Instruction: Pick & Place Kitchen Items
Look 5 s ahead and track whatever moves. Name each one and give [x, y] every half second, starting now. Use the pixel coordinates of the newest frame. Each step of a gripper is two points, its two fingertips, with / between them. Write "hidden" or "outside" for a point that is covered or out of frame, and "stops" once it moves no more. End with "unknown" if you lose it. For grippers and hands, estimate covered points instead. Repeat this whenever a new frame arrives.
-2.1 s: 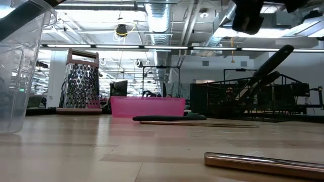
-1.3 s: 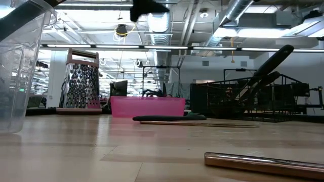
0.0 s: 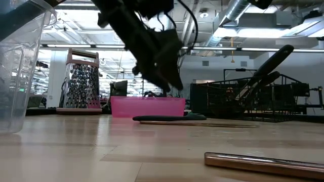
black slotted spoon: [170, 117] [169, 117] [169, 117] [170, 114] [171, 105] [173, 97] [173, 60] [160, 18] hidden hidden hidden
robot's left gripper: [170, 86]/[182, 84] [159, 112]/[171, 111] [151, 120]/[155, 121] [151, 122]/[153, 122] [154, 108]/[156, 107] [158, 98]/[160, 97] [162, 57]/[164, 54] [154, 15]/[155, 12] outside outside outside

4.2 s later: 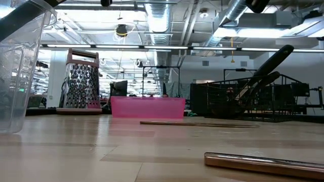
robot's right gripper: outside outside outside outside outside/[224, 4] outside/[211, 2] outside outside outside outside outside

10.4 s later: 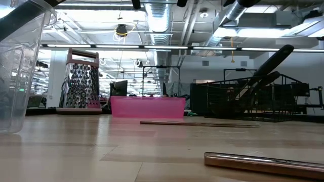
black slotted spoon: hidden hidden [193, 2] [238, 26] [244, 38] [250, 49] [255, 61] [260, 74] [262, 97] stops
robot's right gripper: outside outside outside [217, 40]/[219, 42] [230, 26]/[231, 28] [251, 53]/[253, 54] [254, 69]/[255, 69] [256, 76]/[258, 76] [247, 62]/[253, 63] outside/[252, 1] outside

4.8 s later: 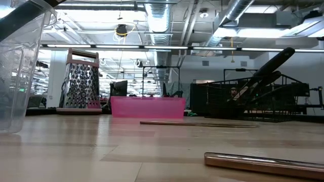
copper table knife: [198, 124] [198, 124] [198, 124] [198, 124] [198, 124] [198, 124] [198, 124] [198, 124] [198, 124] [191, 123] [185, 120]
robot's left gripper: outside outside outside outside outside [185, 32]/[184, 19] [171, 74]/[166, 66] [164, 115]/[158, 114] [163, 135]/[161, 136] [160, 127]/[160, 127] [157, 121]/[157, 121]

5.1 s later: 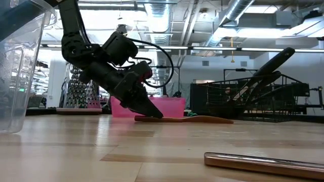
robot's left gripper: [156, 122]/[156, 122] [155, 123]/[155, 123] [155, 123]/[155, 123] [155, 123]/[155, 123] [155, 123]/[155, 123] [155, 123]/[155, 123] [155, 123]/[155, 123] [155, 123]/[155, 123] [155, 123]/[155, 123] [156, 122]/[156, 122] [159, 100]/[159, 100]
robot's right gripper: outside outside outside outside [213, 9]/[213, 21] [213, 46]/[212, 53] [214, 53]/[212, 59] [207, 78]/[203, 81] [207, 114]/[202, 113] [194, 122]/[193, 121] [193, 122]/[193, 122]

